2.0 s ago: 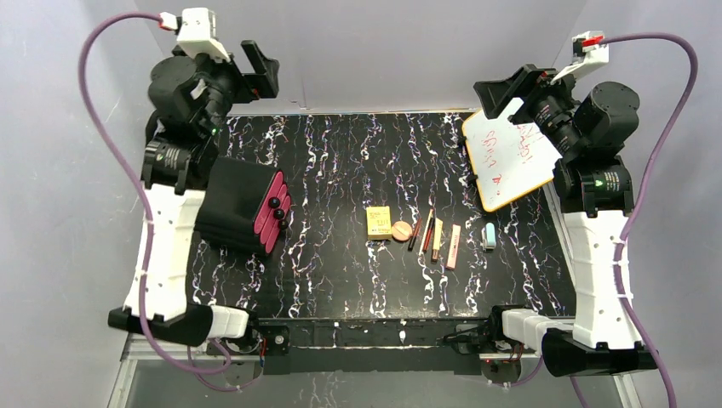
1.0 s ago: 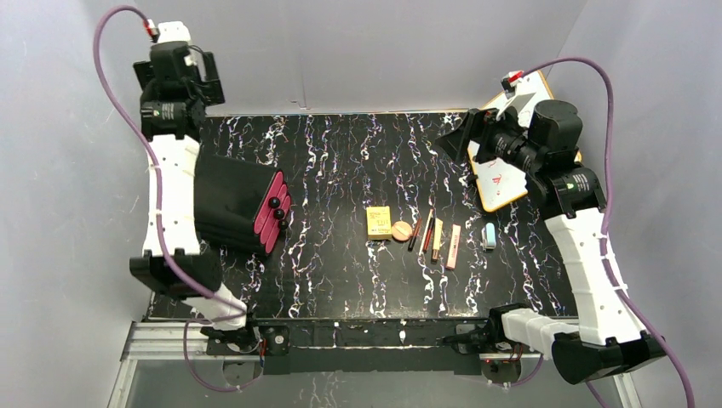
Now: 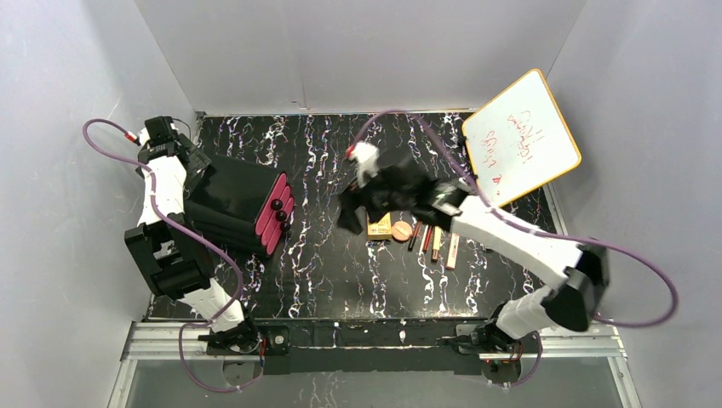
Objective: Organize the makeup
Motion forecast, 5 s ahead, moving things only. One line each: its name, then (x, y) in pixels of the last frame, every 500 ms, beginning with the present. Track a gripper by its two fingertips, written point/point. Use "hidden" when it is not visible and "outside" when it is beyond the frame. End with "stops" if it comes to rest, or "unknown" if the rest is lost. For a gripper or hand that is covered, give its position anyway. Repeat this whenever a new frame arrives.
pink drawer with black knob: (269, 203) (270, 206) (271, 206) (271, 206) (274, 208) (288, 216) (293, 216) stops
right gripper: (342, 225)/(359, 232) (298, 199)/(313, 215) (281, 197)/(298, 216) (276, 199)/(293, 219) (280, 206)/(296, 223) (302, 221)/(318, 234) (316, 216)/(341, 234) (369, 222)/(394, 222) (360, 222)/(385, 222) (352, 219)/(382, 221) (351, 220)/(383, 221)

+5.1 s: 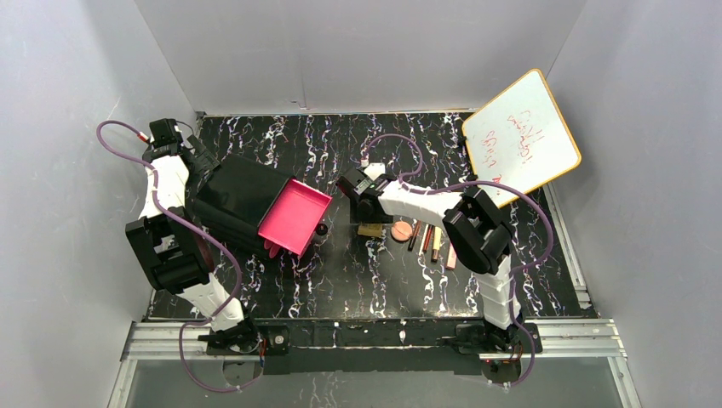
yellow box: (371, 221) (368, 188) (331, 177) (289, 190) (278, 203) (287, 208) (298, 208) (308, 208) (312, 208) stops
right gripper: (353, 222)/(385, 222) (351, 191)/(382, 193) (317, 187)/(345, 187) (280, 195)/(302, 203) (271, 197)/(289, 219) (277, 203)/(298, 223) (284, 202)/(306, 221) (285, 205)/(310, 222) (322, 184)/(351, 192) (381, 174)/(412, 176) (421, 212)/(452, 223)

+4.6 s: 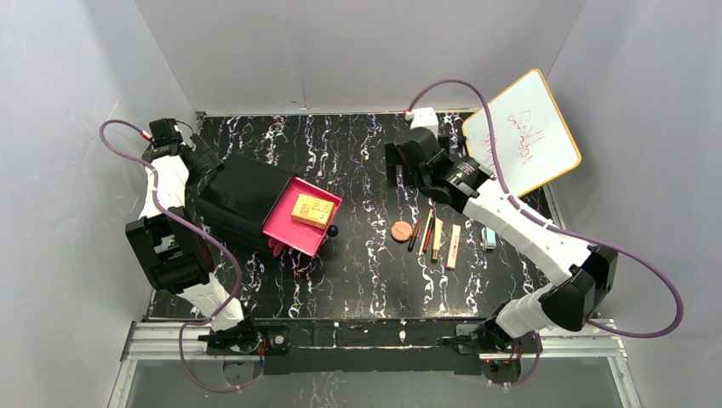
right gripper: (391, 185)/(424, 187) (430, 220)/(459, 233) (446, 241)/(473, 258) (445, 241)/(469, 256) (443, 235)/(466, 249) (441, 233)/(464, 245) (444, 239)/(465, 251) (443, 239)/(465, 251) (440, 236)/(463, 246) (438, 234)/(461, 244) (441, 240)/(461, 248)

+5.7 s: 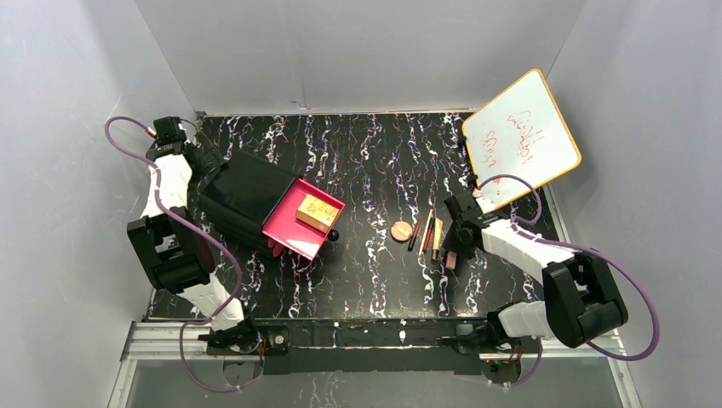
slim pale pink box: (453, 247) (442, 211) (366, 217) (309, 228) (296, 233) (291, 236) (291, 236) (294, 237) stops
right gripper: (446, 248)/(461, 254) (437, 216)/(451, 221) (364, 220)/(376, 223) (309, 231)/(321, 229) (296, 238)/(307, 235) (291, 239)/(302, 237) (283, 230)/(301, 242) (289, 210)/(310, 229) (293, 207)/(312, 226) (294, 210)/(311, 229) (299, 195)/(314, 212)

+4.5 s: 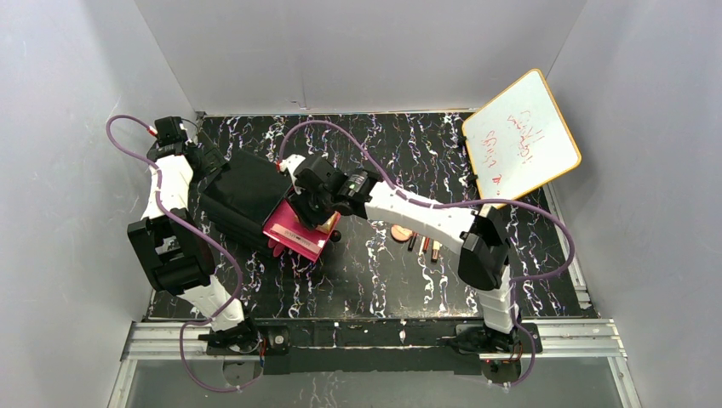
pink drawer with black knob: (305, 220) (305, 220) (305, 220) (305, 221) (298, 219) (288, 217) (289, 217) (295, 220) stops
yellow box: (318, 215) (319, 215) (319, 214) (319, 214) (311, 211) (298, 205) (299, 206) (306, 211) (308, 213) (307, 214) (303, 217)
slim pale pink box: (297, 238) (297, 238) (297, 238) (297, 239) (289, 236) (278, 230) (278, 230) (282, 235) stops
right gripper: (294, 211)/(311, 229) (300, 194)/(314, 210) (349, 227)/(372, 256) (326, 225)/(347, 252) (310, 216)/(333, 242) (293, 209)/(317, 236) (292, 206)/(315, 232) (288, 198)/(310, 220) (287, 193)/(308, 215) (284, 197)/(306, 218) (272, 207)/(297, 228)

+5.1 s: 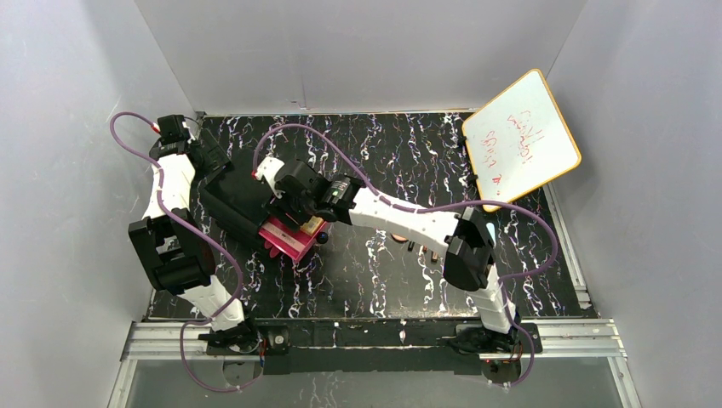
pink drawer with black knob: (297, 221) (297, 221) (297, 221) (296, 221) (284, 213) stops
slim pale pink box: (283, 237) (283, 237) (283, 237) (283, 237) (268, 227) hidden hidden hidden hidden hidden hidden
right gripper: (270, 210)/(296, 230) (271, 206)/(300, 229) (311, 210)/(338, 240) (301, 224)/(324, 249) (269, 212)/(294, 238) (259, 212)/(284, 238) (280, 225)/(301, 249) (298, 233)/(313, 254) (289, 226)/(302, 245) stops

